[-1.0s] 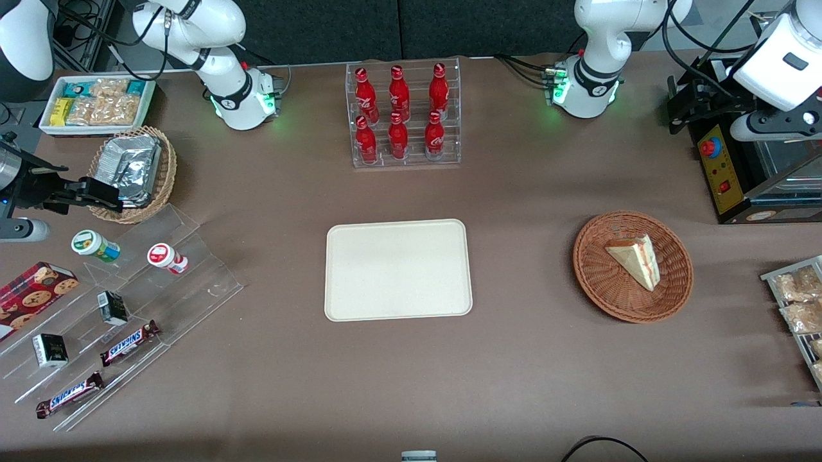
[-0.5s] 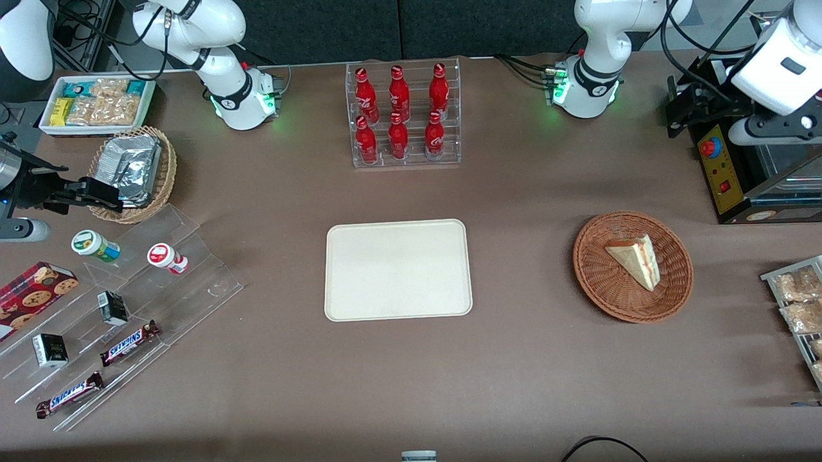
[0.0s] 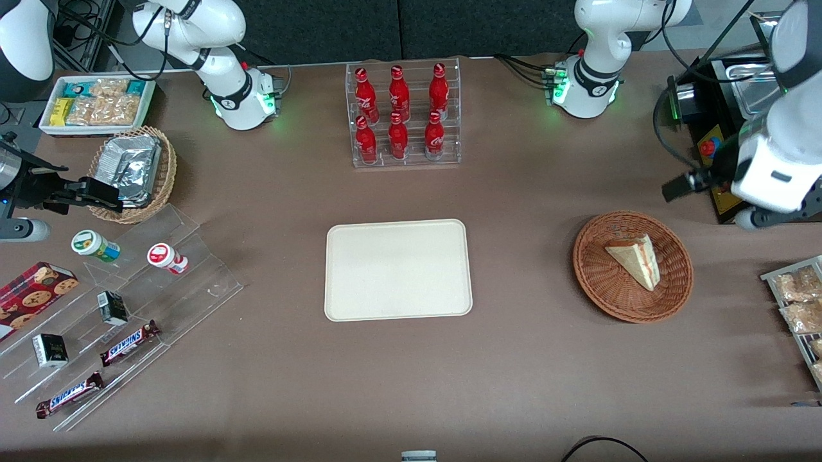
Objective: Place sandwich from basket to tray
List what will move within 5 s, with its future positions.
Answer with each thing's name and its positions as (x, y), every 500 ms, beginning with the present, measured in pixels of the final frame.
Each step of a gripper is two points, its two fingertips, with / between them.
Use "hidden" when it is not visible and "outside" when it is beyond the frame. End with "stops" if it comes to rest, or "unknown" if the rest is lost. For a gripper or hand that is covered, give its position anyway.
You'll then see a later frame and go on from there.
triangular sandwich: (637, 261) (637, 261) (637, 261) (637, 261) (637, 261) (637, 262) (637, 262) (640, 244) (600, 225) (536, 225) (482, 251)
gripper: (667, 196)/(715, 180) (667, 231)/(703, 207) (652, 249)/(679, 224) (640, 252)/(664, 229) (635, 254)/(657, 232) (625, 260)/(645, 239) (632, 257)/(639, 249) (637, 232)/(642, 228) (593, 209)/(600, 206) (532, 206)/(539, 203) (475, 227)/(482, 224)

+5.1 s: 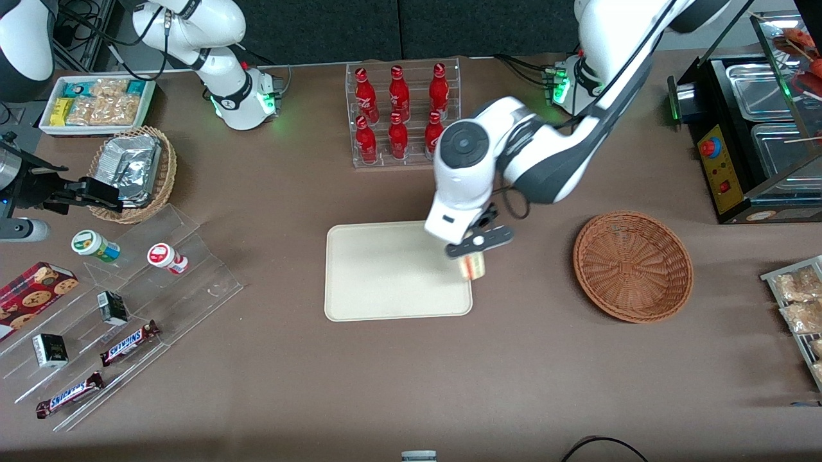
triangular sandwich: (470, 257) (430, 267) (420, 267) stops
gripper: (463, 235)/(469, 232) (425, 247)/(432, 246) (416, 253)/(422, 253) (413, 254)/(425, 254) (405, 258)/(440, 253) (428, 246)/(468, 233) (489, 251)/(530, 231) (531, 243)/(576, 224) (626, 220)/(679, 206) (689, 178)/(744, 177) (690, 156)/(744, 160)

